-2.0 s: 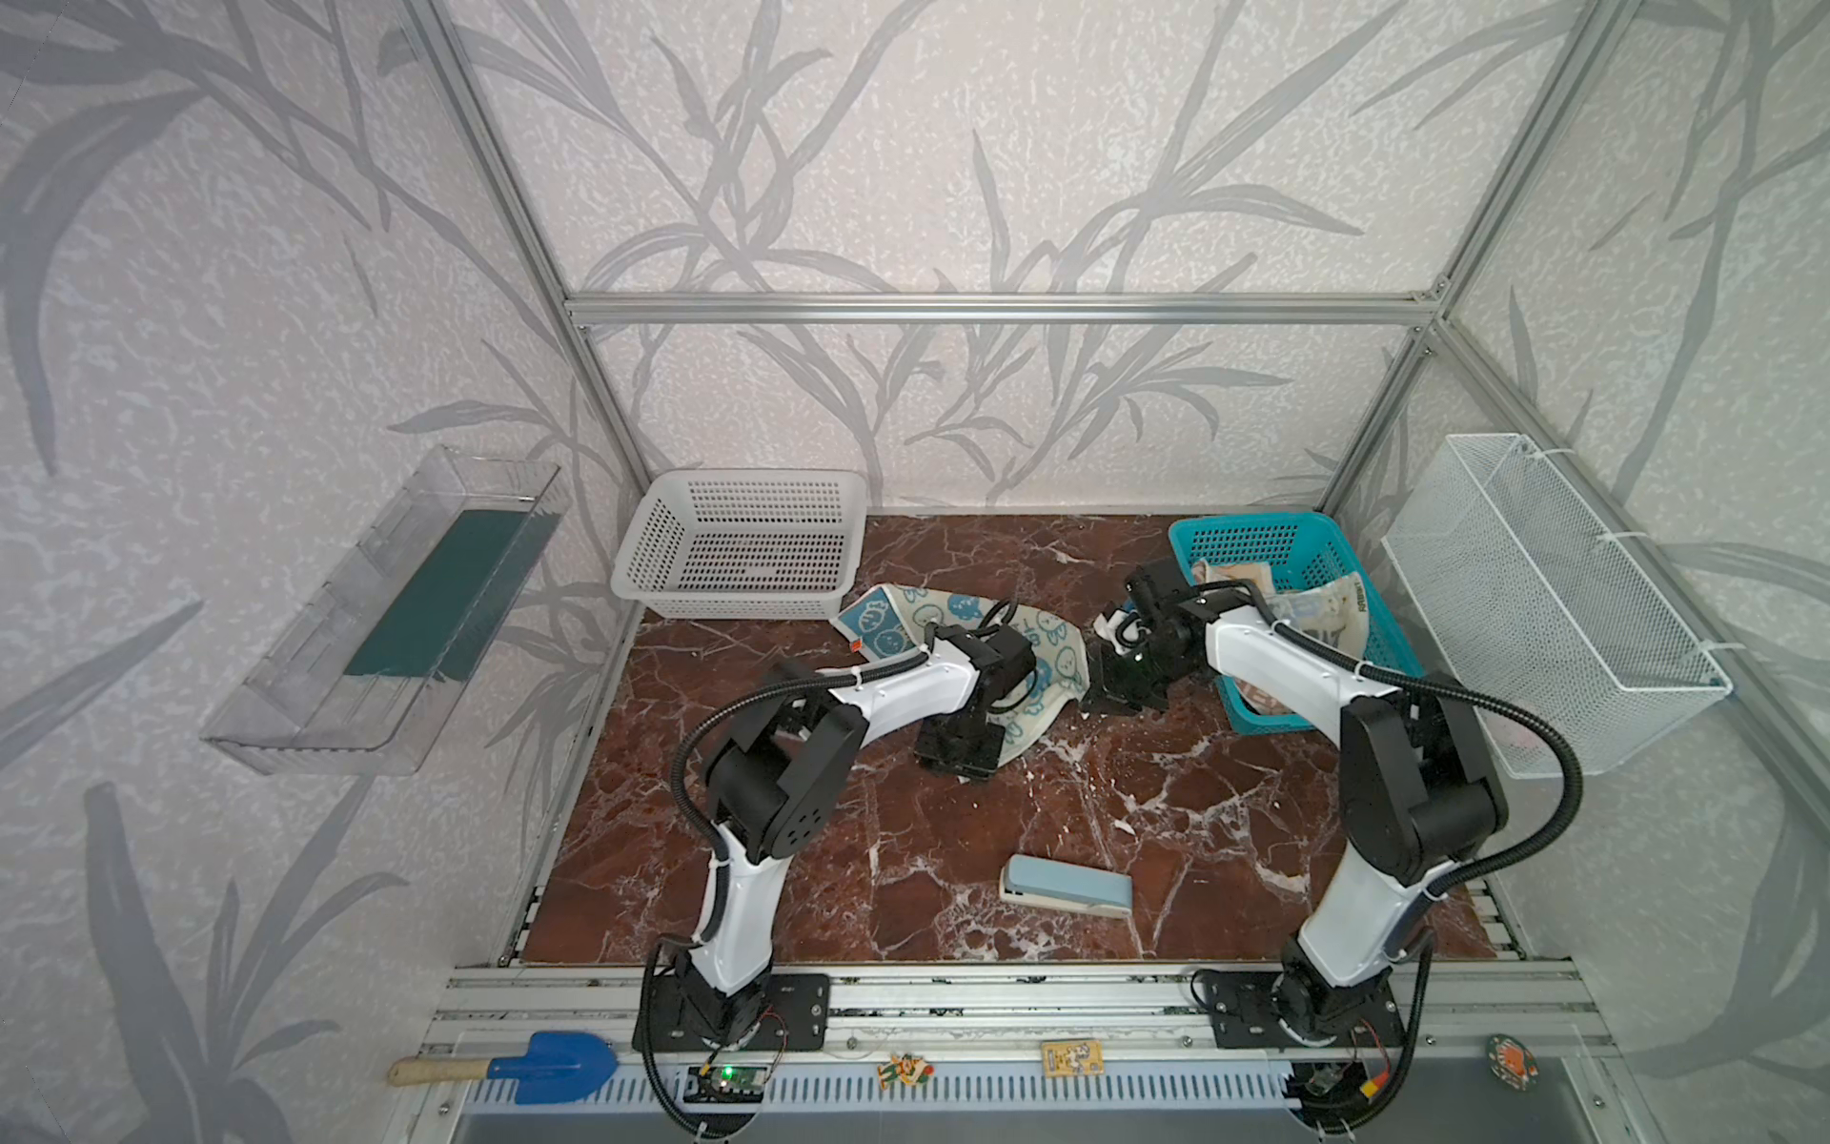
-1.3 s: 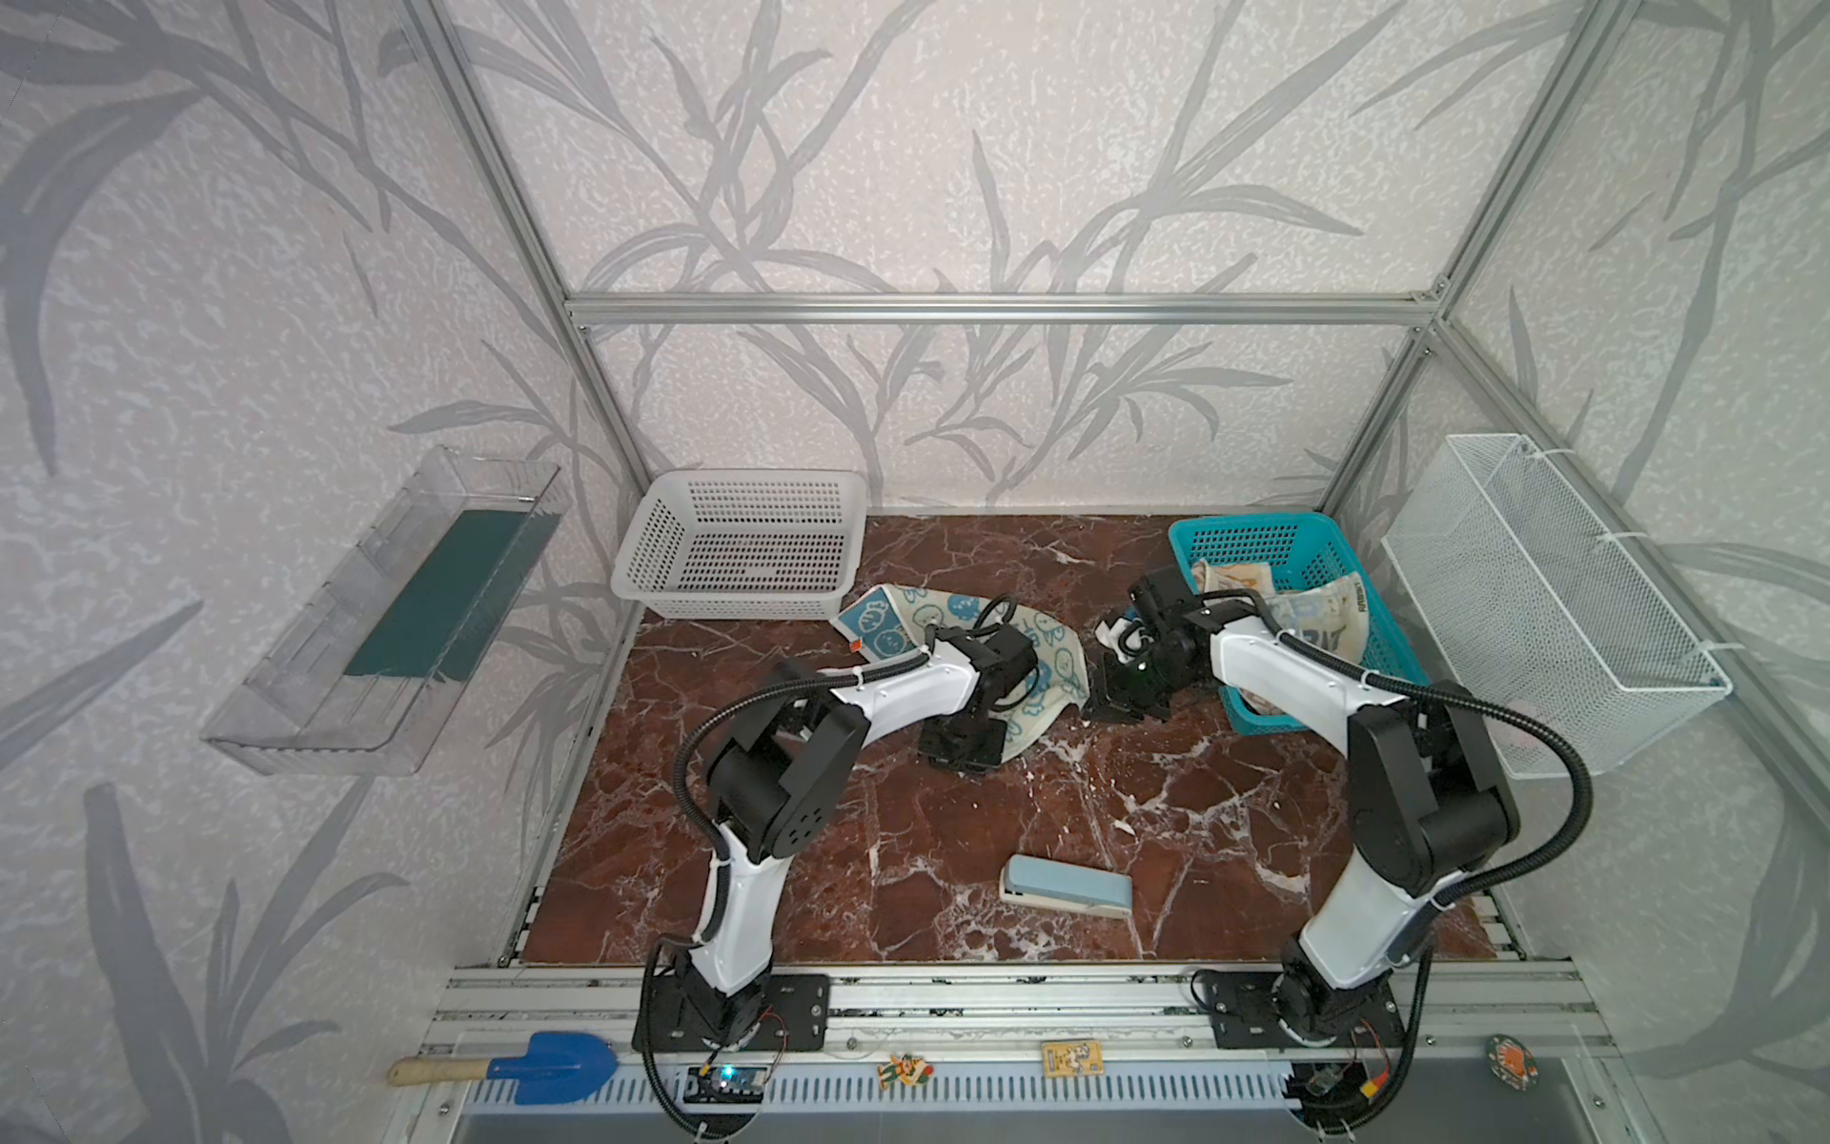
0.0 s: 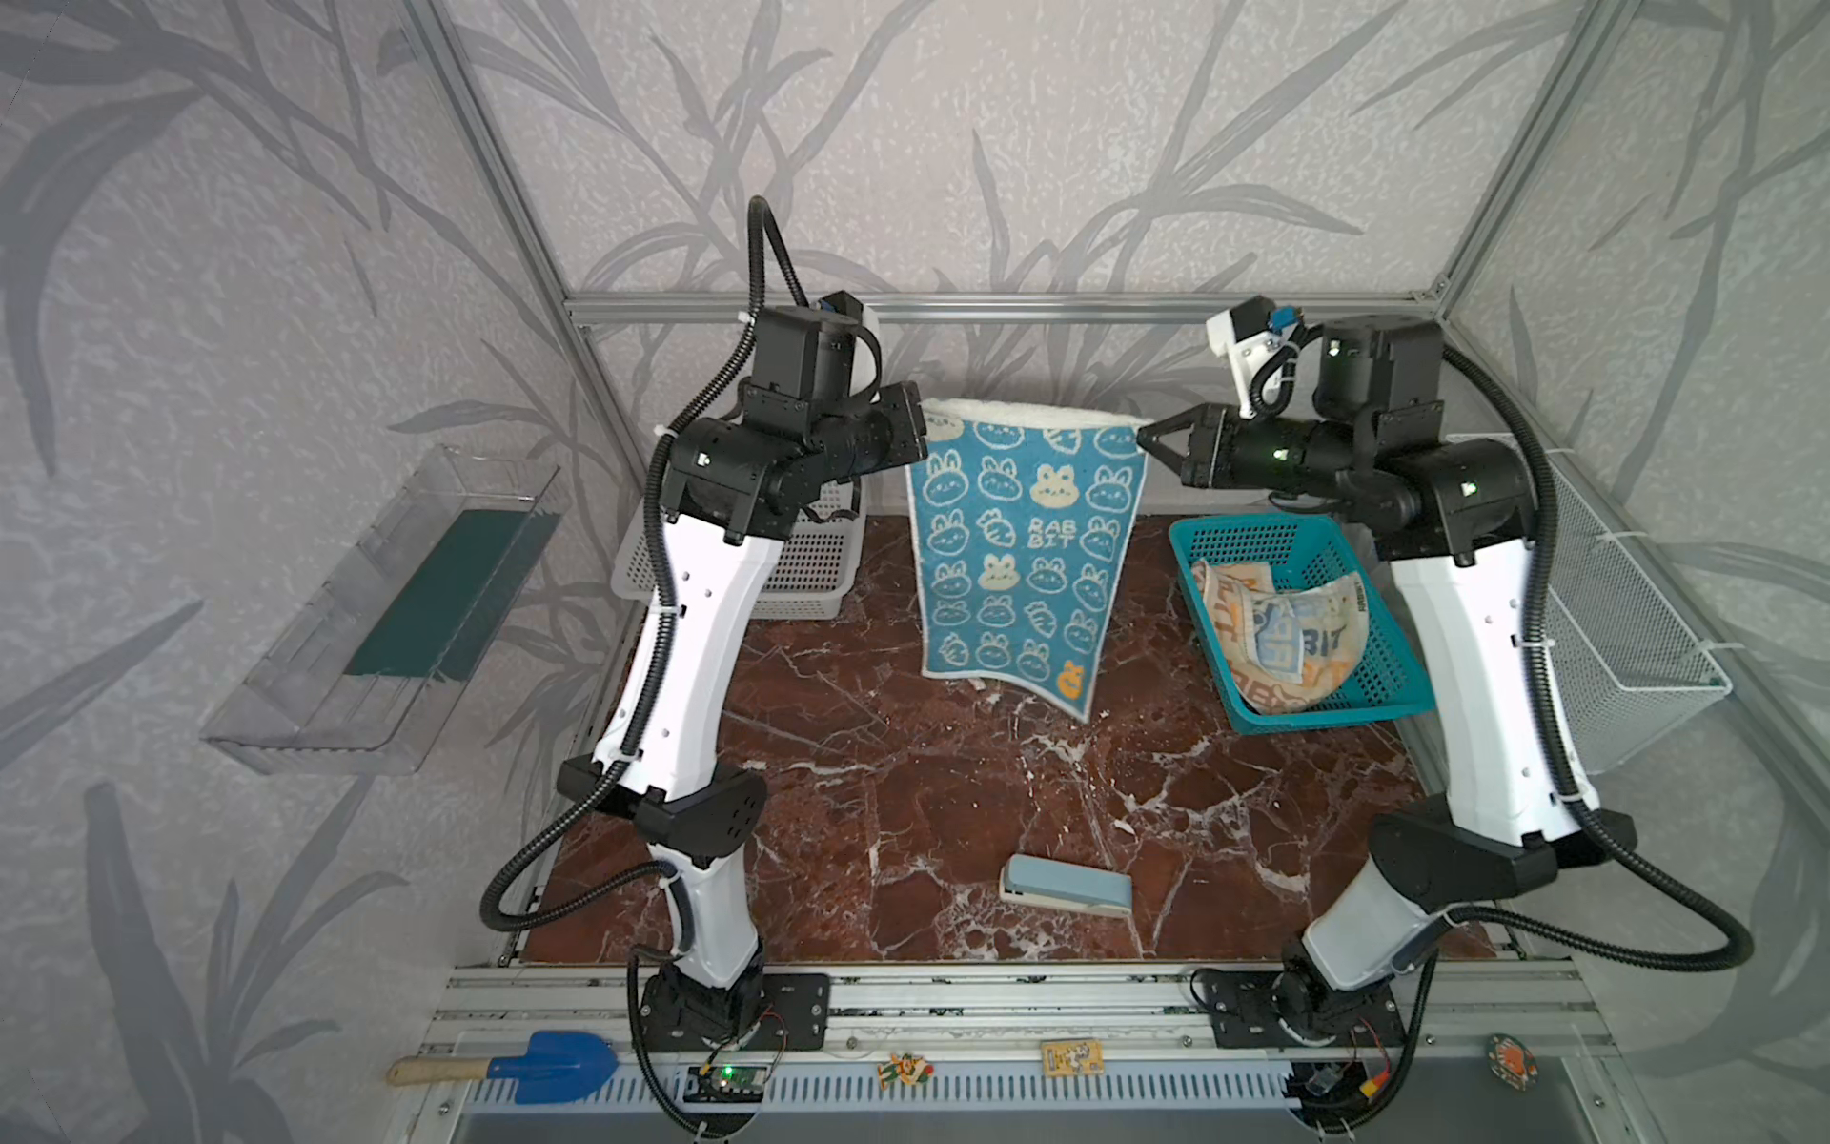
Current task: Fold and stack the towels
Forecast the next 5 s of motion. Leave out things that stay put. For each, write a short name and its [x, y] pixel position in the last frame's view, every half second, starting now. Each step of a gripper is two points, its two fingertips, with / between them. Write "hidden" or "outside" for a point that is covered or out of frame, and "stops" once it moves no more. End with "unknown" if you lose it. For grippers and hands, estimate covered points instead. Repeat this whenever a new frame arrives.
blue and cream rabbit towel: [1021, 549] [1001, 529] [1015, 622] [1020, 638] [1019, 558] [1011, 576] [1002, 625] [995, 661] [984, 686] [984, 710] [987, 712]
robot's left gripper: [918, 418]/[920, 418] [899, 419]/[901, 419] [902, 474]/[904, 474] [939, 521]/[941, 520] [923, 441]/[925, 440] [907, 408]/[909, 409] [907, 475]/[908, 475] [922, 535]/[923, 535] [909, 615]/[910, 614] [896, 716]/[897, 716] [899, 734]/[901, 733]
robot's right gripper: [1140, 436]/[1142, 437] [1188, 464]/[1190, 463] [1153, 495]/[1154, 495] [1116, 533]/[1117, 534] [1124, 476]/[1126, 476] [1190, 447]/[1191, 446] [1127, 484]/[1129, 484] [1092, 550]/[1094, 551] [1079, 645]/[1081, 646] [1074, 735]/[1076, 736] [1078, 731]/[1080, 732]

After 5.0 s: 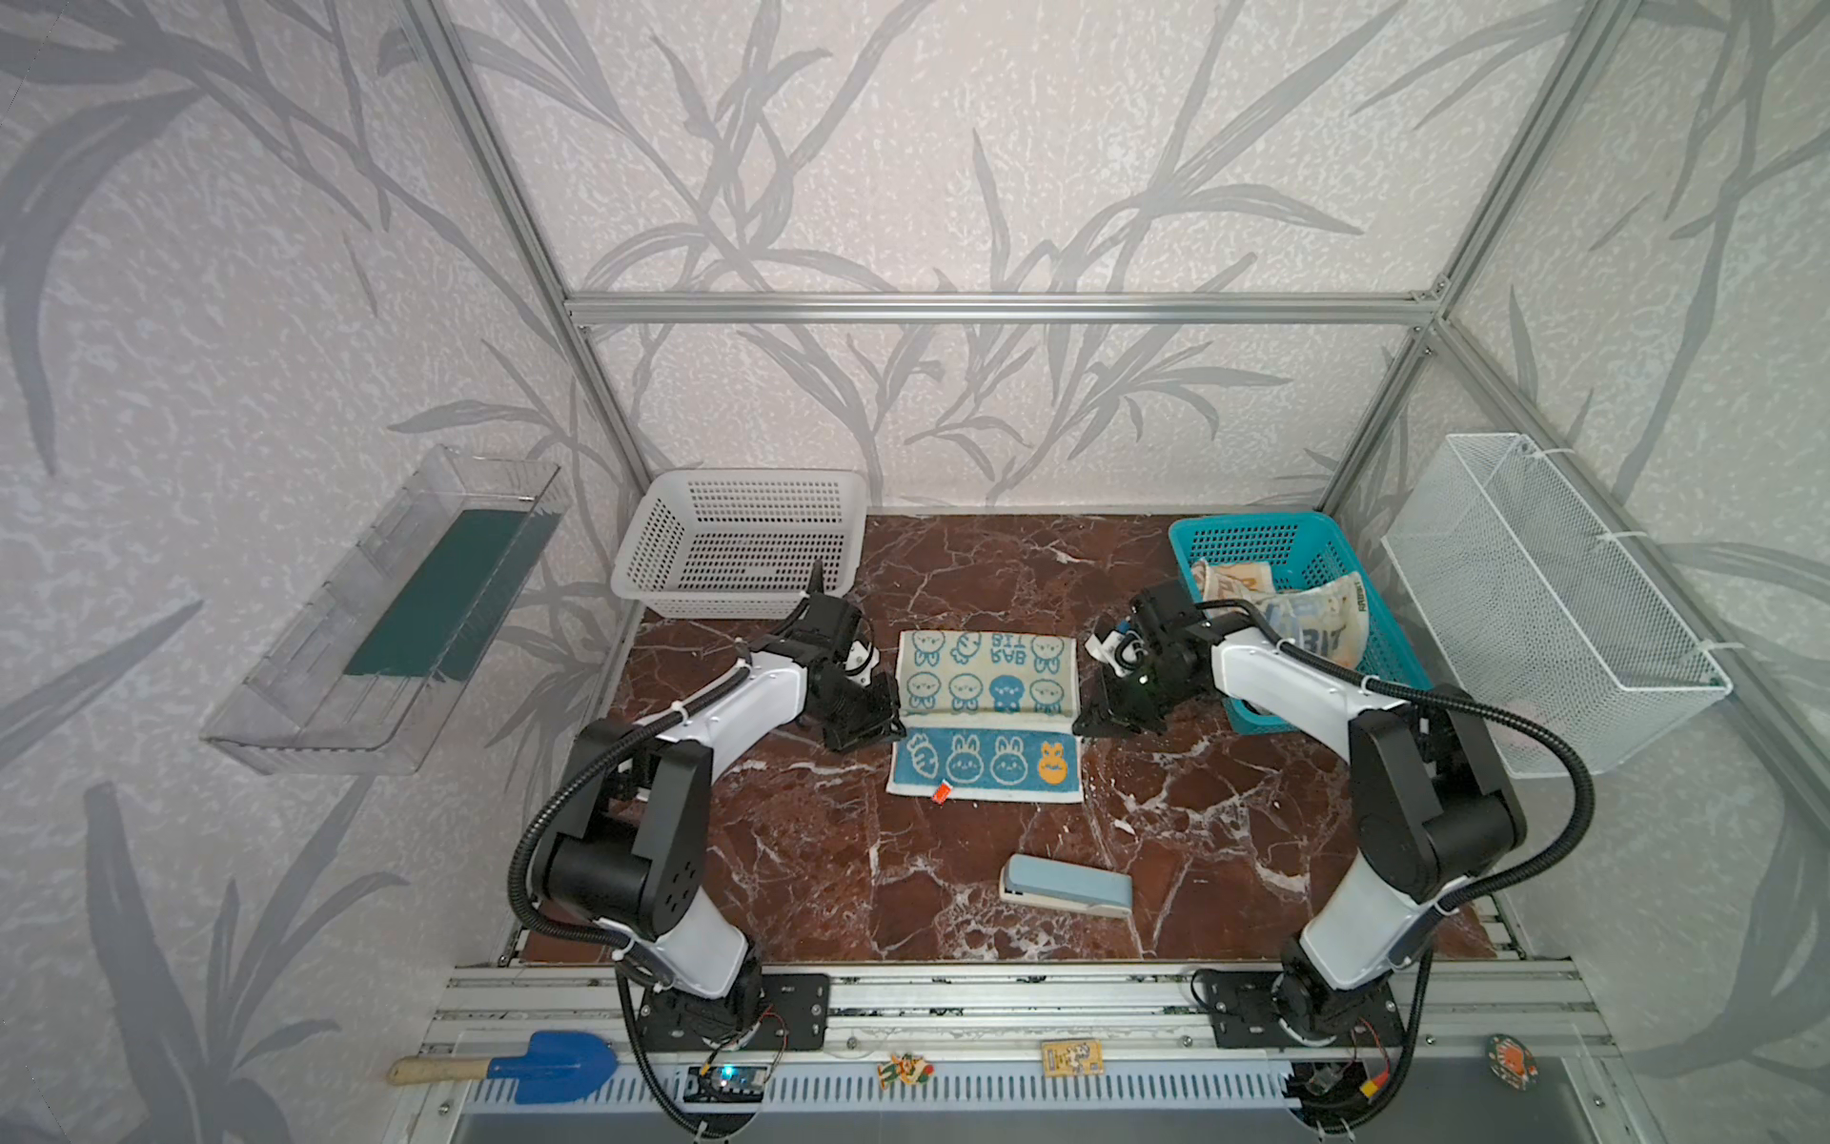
robot's left gripper: [899, 734]/[901, 733] [906, 761]/[907, 761] [909, 762]/[911, 762] [910, 702]/[912, 701] [907, 735]/[908, 735] [902, 769]/[907, 767] [882, 756]/[919, 741] [907, 711]/[960, 676] [921, 662]/[974, 630] stops
robot's right gripper: [1078, 731]/[1080, 732] [1087, 771]/[1089, 771] [1082, 766]/[1083, 767] [1084, 706]/[1086, 707] [1090, 742]/[1092, 743] [1079, 784]/[1081, 785] [1076, 769]/[1102, 775] [1045, 733]/[1099, 747] [1059, 643]/[1112, 660] [1070, 641]/[1105, 645] [1076, 648]/[1095, 649]

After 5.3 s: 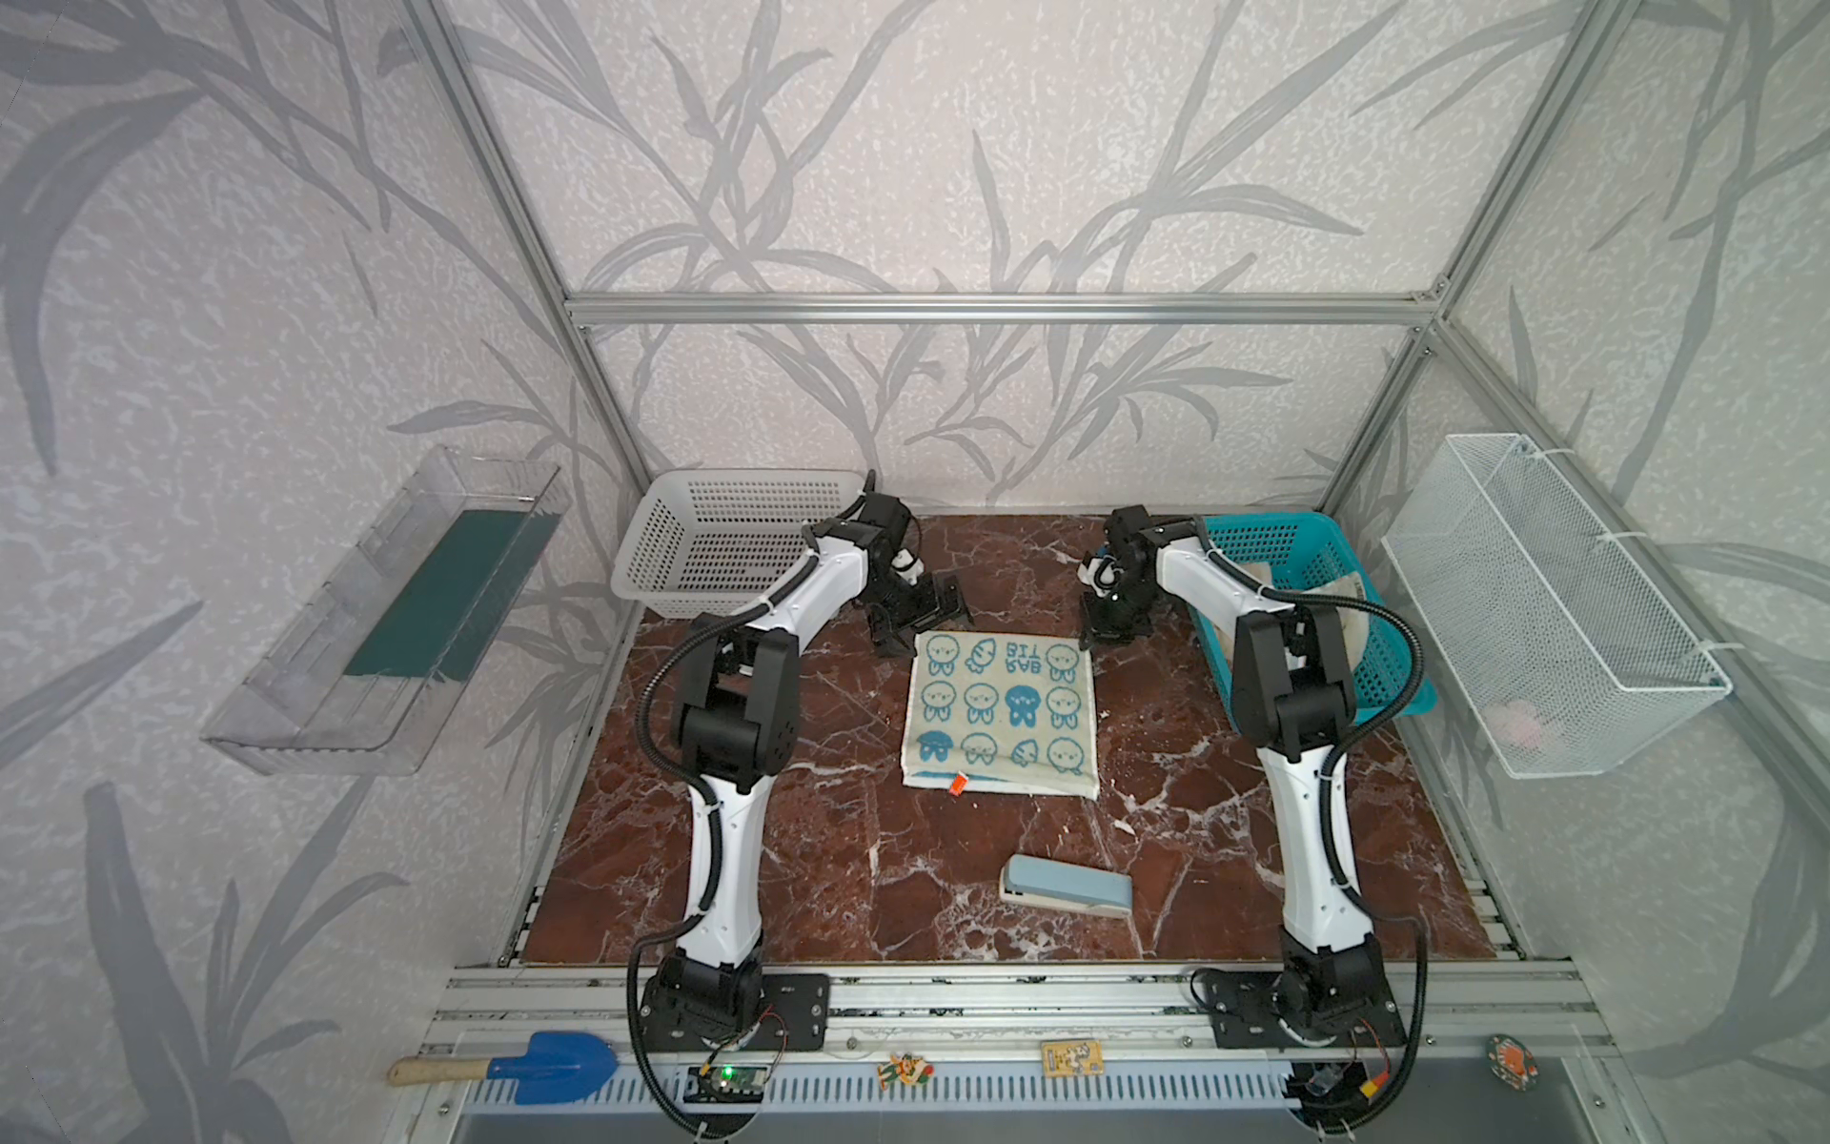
blue and cream rabbit towel: [1001, 712] [1002, 712] [1001, 712] [1001, 712] [1001, 712] [1031, 719] stops
robot's left gripper: [920, 652]/[974, 624] [918, 660]/[973, 633] [946, 657]/[1002, 633] [943, 675]/[998, 651] [942, 679]/[997, 655] [975, 700]/[1032, 677] [897, 662]/[953, 640] [916, 672]/[956, 660] [919, 677]/[948, 672] stops

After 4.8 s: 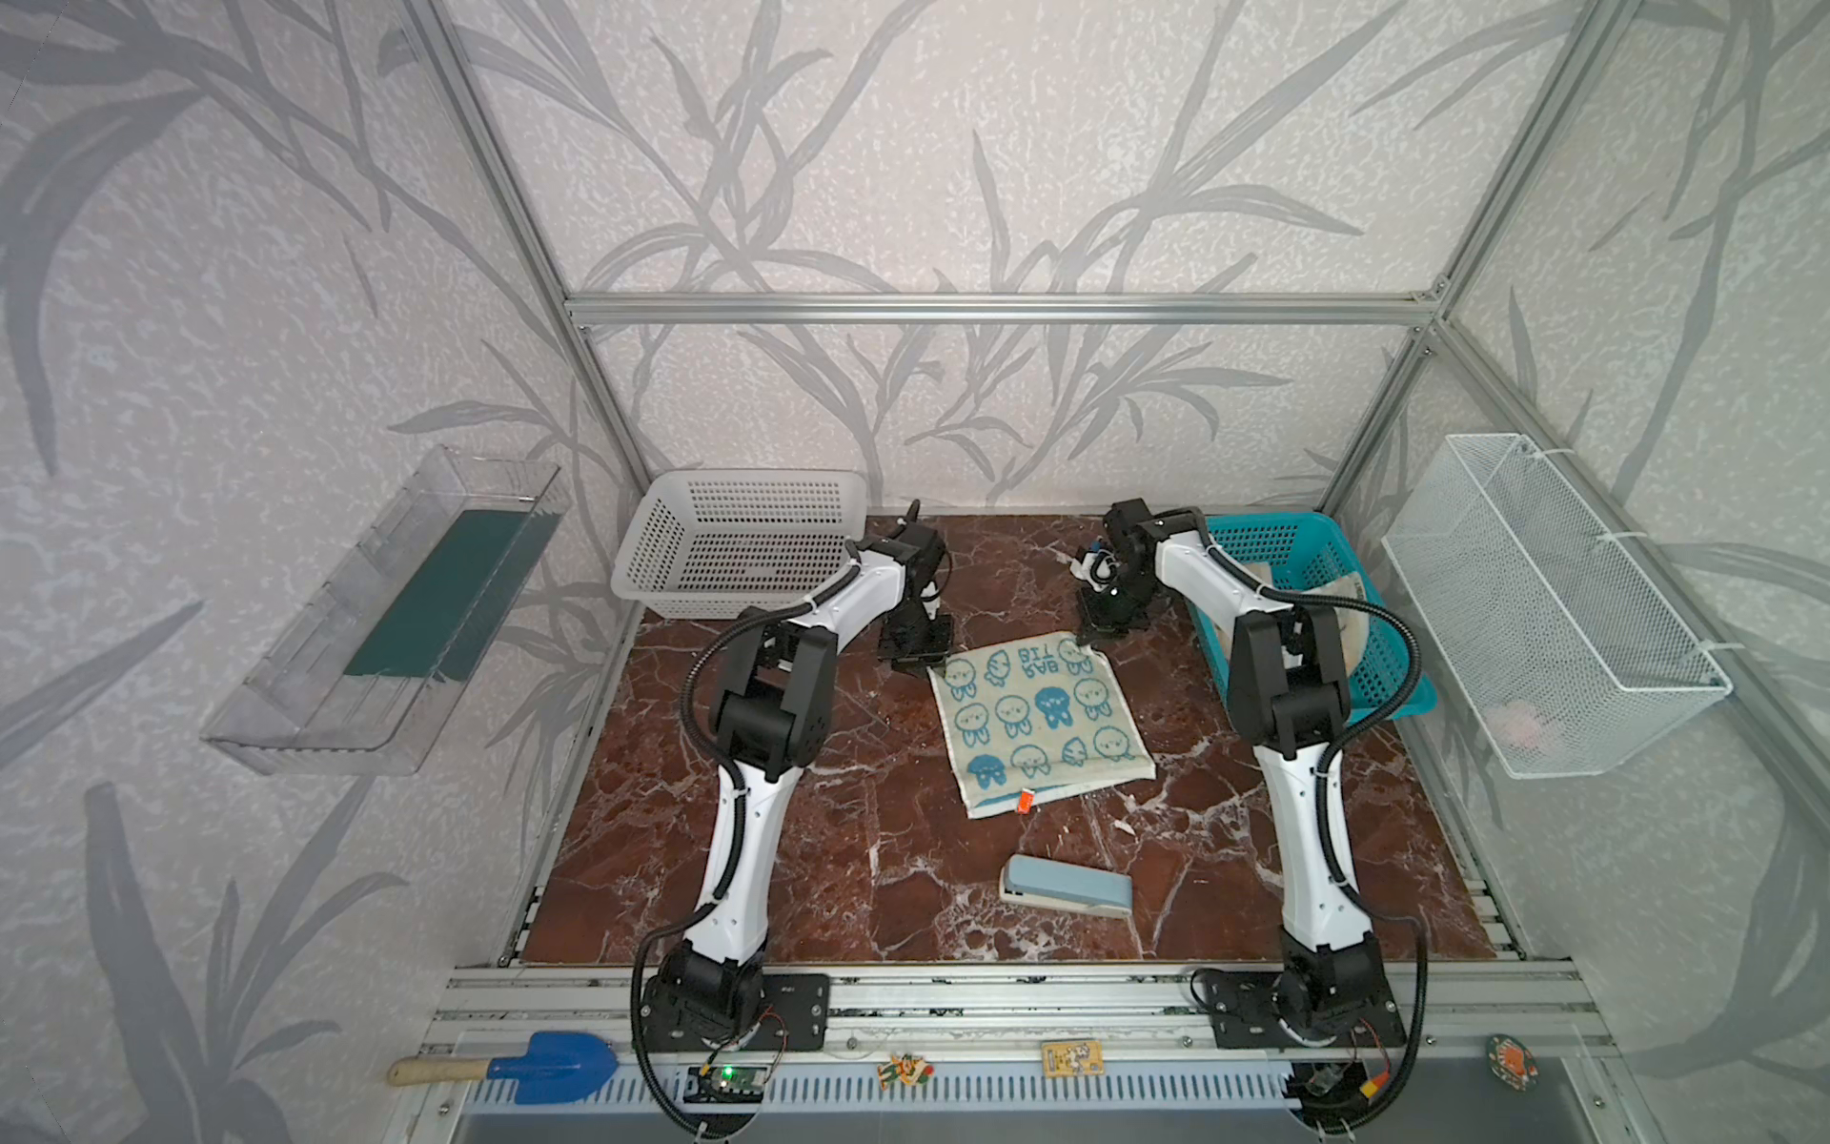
blue and cream rabbit towel: [1038, 721] [1038, 721] [1038, 721] [1034, 701] [1017, 628] [1013, 566] [1025, 632] [1014, 683] [1018, 680] [1018, 692] [1018, 704]
robot's left gripper: [926, 677]/[947, 675] [926, 676]/[947, 675] [933, 668]/[949, 668] [939, 665]/[940, 665] [929, 573]/[931, 573] [907, 487]/[909, 487] [899, 544]/[901, 544] [921, 615]/[922, 615] [930, 594]/[932, 593] [928, 635]/[929, 634] [926, 662]/[928, 662]
robot's right gripper: [1078, 642]/[1080, 642] [1078, 642]/[1080, 642] [1079, 643]/[1081, 643] [1077, 637]/[1079, 637] [1089, 564]/[1091, 564] [1112, 513]/[1113, 513] [1155, 560]/[1157, 560] [1101, 626]/[1103, 627] [1095, 607]/[1097, 608] [1101, 661]/[1103, 662] [1108, 682]/[1110, 682]

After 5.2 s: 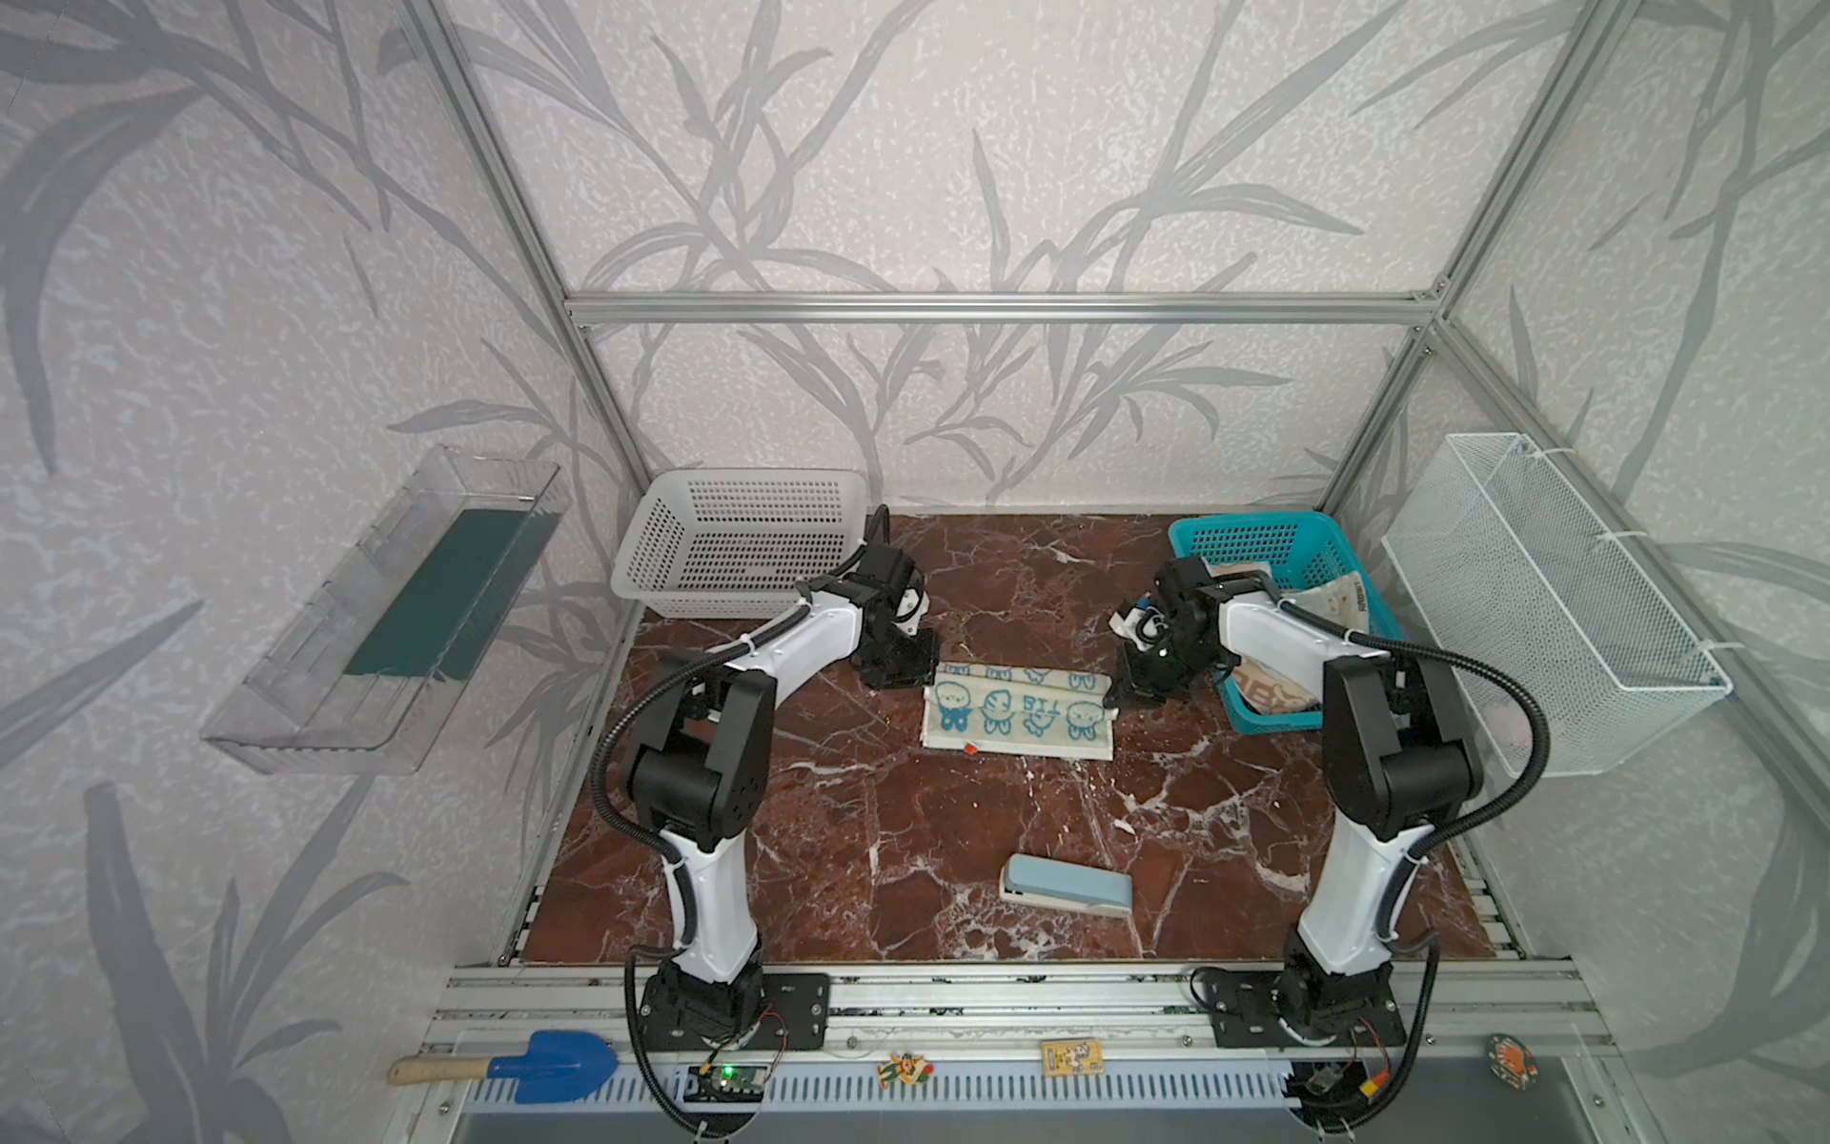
robot's left gripper: [928, 680]/[929, 680] [928, 693]/[930, 693] [920, 704]/[931, 703] [914, 668]/[956, 662] [955, 731]/[1000, 709] [936, 732]/[993, 715] [932, 653]/[995, 646] [944, 686]/[1003, 673] [910, 659]/[974, 659] [901, 700]/[962, 702] [922, 720]/[966, 720]
robot's right gripper: [1108, 706]/[1110, 706] [1107, 723]/[1109, 723] [1107, 725]/[1120, 728] [1090, 705]/[1139, 713] [1053, 732]/[1104, 751] [1055, 729]/[1105, 746] [1048, 661]/[1095, 681] [1043, 668]/[1089, 692] [1055, 651]/[1102, 673] [1073, 704]/[1123, 725] [1071, 717]/[1121, 739]

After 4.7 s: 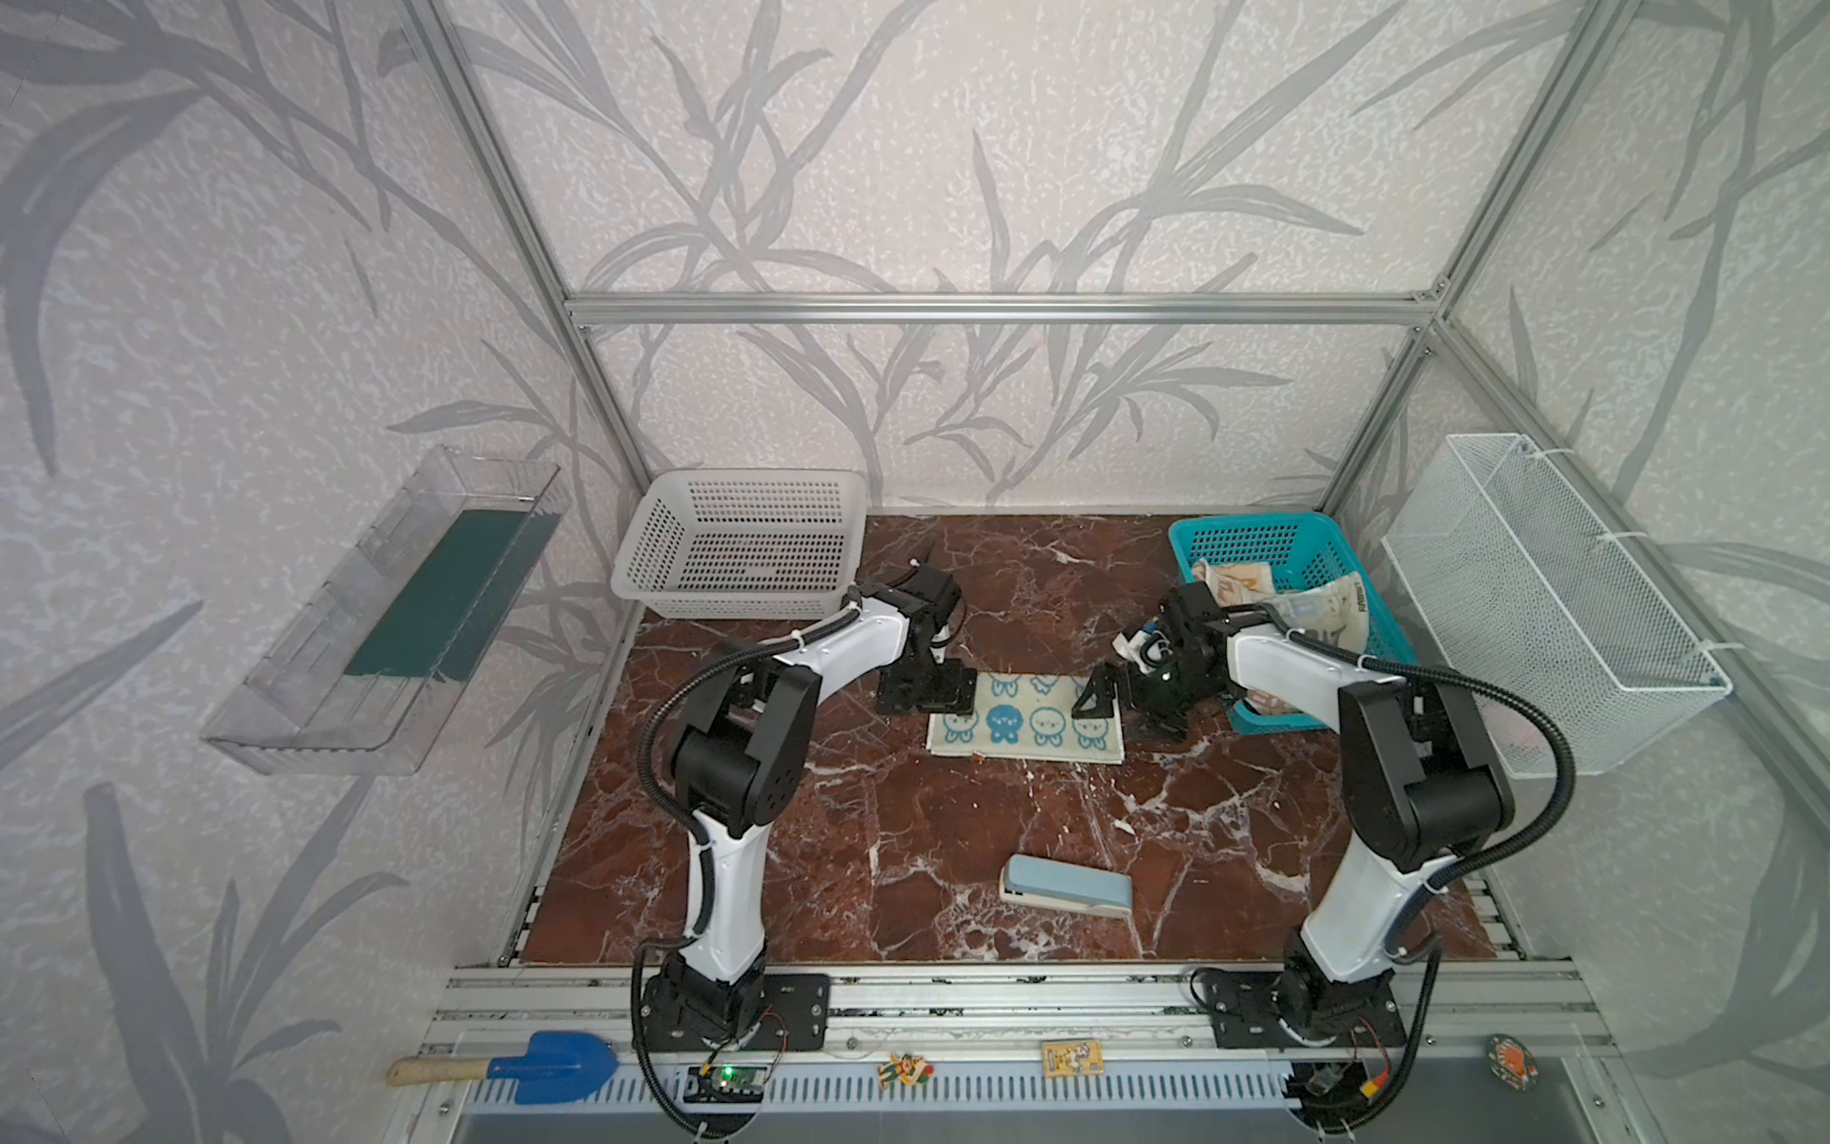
blue and cream rabbit towel: [1026, 715] [1026, 715] [1024, 712] [989, 673] [911, 589] [854, 538] [825, 529] [814, 537] [794, 552] [777, 564] [770, 566]
robot's left gripper: [913, 715]/[970, 716] [931, 723]/[962, 723] [958, 726]/[960, 726] [930, 622]/[932, 622] [862, 550]/[864, 551] [809, 499]/[811, 500] [752, 507]/[754, 508] [745, 525]/[747, 526] [736, 545]/[738, 546] [725, 555]/[727, 556] [707, 558]/[708, 559]
robot's right gripper: [1074, 715]/[1125, 736] [1059, 718]/[1109, 739] [1044, 719]/[1093, 739] [1042, 704]/[1093, 723] [999, 617]/[1049, 629] [982, 631]/[1034, 642] [959, 608]/[1013, 614] stops

